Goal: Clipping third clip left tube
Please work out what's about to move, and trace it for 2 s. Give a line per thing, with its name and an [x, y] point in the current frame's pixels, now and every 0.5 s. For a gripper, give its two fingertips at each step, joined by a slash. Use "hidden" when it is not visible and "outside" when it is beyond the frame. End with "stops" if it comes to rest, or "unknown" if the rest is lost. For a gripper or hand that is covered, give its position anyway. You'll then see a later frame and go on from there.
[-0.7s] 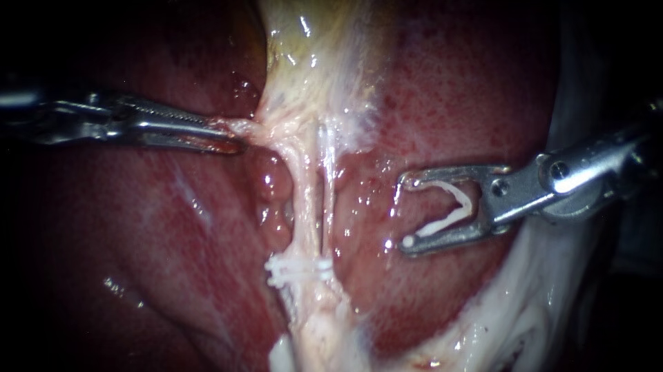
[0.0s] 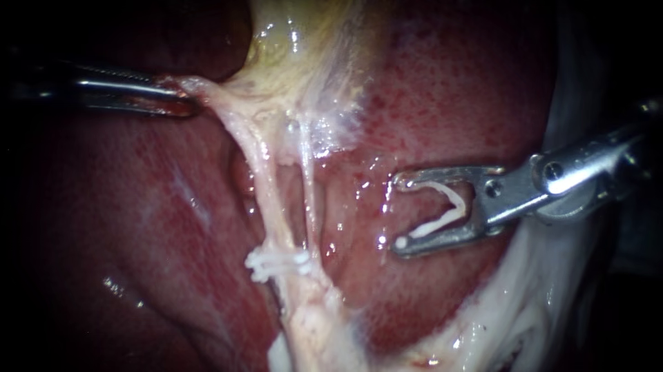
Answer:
white surgical clip: [431, 212] [364, 219] [330, 218] [305, 222] [275, 217]
right gripper: [394, 180]/[394, 249] [329, 193]/[325, 254] [300, 196]/[290, 251] [273, 202]/[264, 258] [239, 198]/[232, 250]

